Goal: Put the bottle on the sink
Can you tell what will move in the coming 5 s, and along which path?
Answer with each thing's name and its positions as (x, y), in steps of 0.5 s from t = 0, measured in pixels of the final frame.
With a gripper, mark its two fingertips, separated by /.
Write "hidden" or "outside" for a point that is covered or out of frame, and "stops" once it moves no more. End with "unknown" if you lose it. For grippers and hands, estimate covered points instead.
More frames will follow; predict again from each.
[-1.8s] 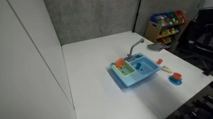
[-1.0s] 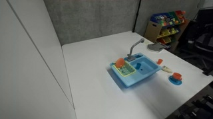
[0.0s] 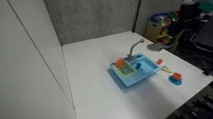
gripper: (186, 40)/(172, 43) (169, 41)/(157, 43) (158, 46)/(148, 49) (153, 51)/(143, 55) (157, 50)/(146, 52) (169, 48)/(157, 49) (177, 50)/(165, 50) (178, 51)/(166, 50) (178, 51)/(166, 50) (177, 55)/(166, 55) (177, 60)/(166, 60)

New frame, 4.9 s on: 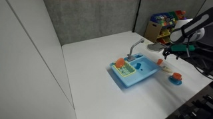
gripper: (177, 59)/(166, 59) (176, 59)/(166, 61) (176, 58)/(166, 60) (176, 60)/(167, 61) (175, 61)/(167, 63) (171, 65)/(164, 67) (170, 66)/(163, 69) (168, 67)/(162, 70) (167, 68)/(162, 70) (167, 68)/(163, 70) (168, 65)/(163, 67)

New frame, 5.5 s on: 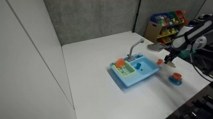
cream toy bottle: (170, 64) (173, 59) (174, 59) (175, 58) (171, 56) (164, 53) (158, 53) (151, 57) (145, 59) (143, 60) (140, 61)
gripper: (170, 62)/(166, 64) (174, 57)/(169, 59) (176, 56)/(171, 58) (175, 56)/(170, 58) (171, 53)/(166, 55) (164, 50)/(159, 53) (157, 50)/(152, 53) (150, 53)/(146, 57) (145, 56)/(140, 59) (144, 56)/(140, 59) (139, 57)/(134, 61)

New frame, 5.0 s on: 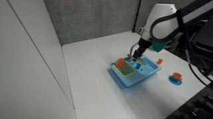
cream toy bottle: (140, 61) (134, 64) (131, 67) (129, 69) (128, 70) stops
gripper: (139, 57)/(134, 61) (133, 60)/(129, 64) (131, 63)/(126, 67) (130, 65)/(125, 68) (129, 65)/(125, 69) (130, 62)/(124, 66) (134, 56)/(127, 60) (140, 51)/(133, 55) (150, 47)/(143, 51) (162, 43)/(154, 46) (175, 37)/(166, 40)

